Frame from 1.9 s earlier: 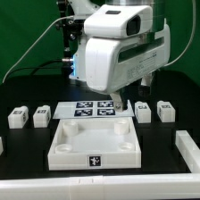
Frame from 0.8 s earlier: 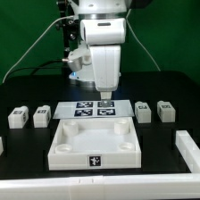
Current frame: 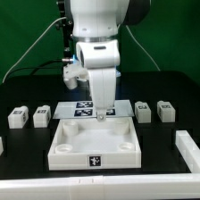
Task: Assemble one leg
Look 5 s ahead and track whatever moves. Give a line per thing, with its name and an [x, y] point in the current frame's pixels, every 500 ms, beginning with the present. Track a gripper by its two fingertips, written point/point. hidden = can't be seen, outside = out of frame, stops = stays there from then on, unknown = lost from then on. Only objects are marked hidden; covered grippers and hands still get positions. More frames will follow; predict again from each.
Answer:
white square tabletop: [95, 143] [95, 144] [98, 145] [99, 146] [105, 148] [130, 156] [140, 157] [142, 157] stops
gripper: [101, 120]/[96, 108] [97, 135]/[95, 121] [96, 129]/[95, 127] [95, 129]/[95, 127] [96, 129]/[96, 127] [123, 136]/[122, 134] [135, 137]/[135, 135] [135, 140]/[134, 135] [137, 146]/[133, 129] [137, 147]/[132, 129] [136, 130]/[133, 114]

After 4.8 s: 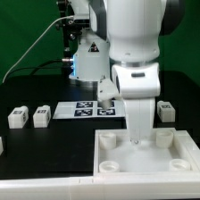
gripper: [136, 143]/[132, 125] [140, 119]/[146, 104] [168, 111]/[193, 103] [170, 110]/[198, 104] [169, 103]/[198, 101] [165, 103]/[193, 100] [163, 109]/[188, 107] [160, 112]/[185, 109] [165, 111]/[179, 110] [166, 111]/[178, 110] [165, 109]/[177, 107]

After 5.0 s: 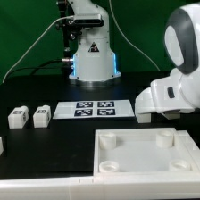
white square tabletop: [142, 157] [142, 157] [142, 157] [142, 157] [142, 157] [142, 157] [142, 157] [142, 157] [138, 157] [135, 156] [136, 156]
white table leg with tags: [169, 108] [169, 94] [169, 79] [164, 90] [162, 101] [169, 117] [183, 132] [185, 136] [176, 139] [174, 145] [176, 145]
gripper: [165, 109]/[177, 107] [163, 87]/[176, 84] [162, 75]/[177, 73] [153, 79]/[170, 76] [149, 88]/[168, 86] [157, 105]/[176, 103] [172, 123]/[189, 119] [174, 128]/[192, 124] [165, 130]/[183, 127] [163, 137]/[181, 134] [167, 137]/[185, 134]

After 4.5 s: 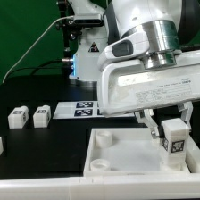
white square tabletop: [135, 156] [136, 156] [137, 157] [137, 157] [137, 157] [137, 157] [137, 157] [137, 157] [137, 157] [140, 156] [141, 156]
white table leg with tags: [174, 145] [176, 145] [178, 145] [180, 144] [180, 144] [180, 144] [180, 144] [180, 144] [181, 144] [183, 146] [179, 145]
gripper: [163, 137]/[181, 134] [167, 137]/[185, 134] [156, 139]/[194, 132] [156, 139]/[195, 132] [159, 126]/[198, 119] [163, 126]/outside [167, 134]/outside [165, 139]/outside [175, 136]/[193, 129] [174, 136]/[196, 133] [169, 133]/[189, 134]

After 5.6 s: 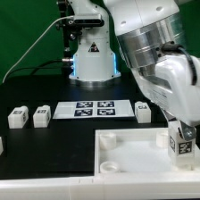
gripper: [178, 131]/[187, 137] [185, 130]/[190, 137] [174, 126]/outside [167, 132]/outside [166, 139]/outside [173, 137]/[193, 139] [180, 136]/[190, 143] [185, 135]/[192, 142] [171, 131]/outside [168, 137]/outside [172, 139]/outside

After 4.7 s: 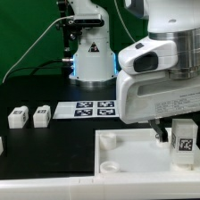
white square tabletop: [143, 158] [143, 158] [143, 158] [143, 158] [143, 158] [143, 158] [143, 158] [143, 158] [143, 158] [142, 157] [138, 157]
white table leg with tags: [184, 144] [184, 143] [180, 145] [182, 145] [183, 145] [182, 146] [182, 146] [181, 146] [179, 146] [176, 146] [173, 146]
gripper: [168, 140]/outside [176, 138]/[198, 136] [172, 139]/[190, 142] [182, 138]/[192, 146] [181, 134]/[198, 146] [162, 132]/outside [161, 140]/outside [170, 139]/[190, 134] [169, 140]/[189, 136] [167, 139]/[187, 137] [162, 139]/[193, 136]

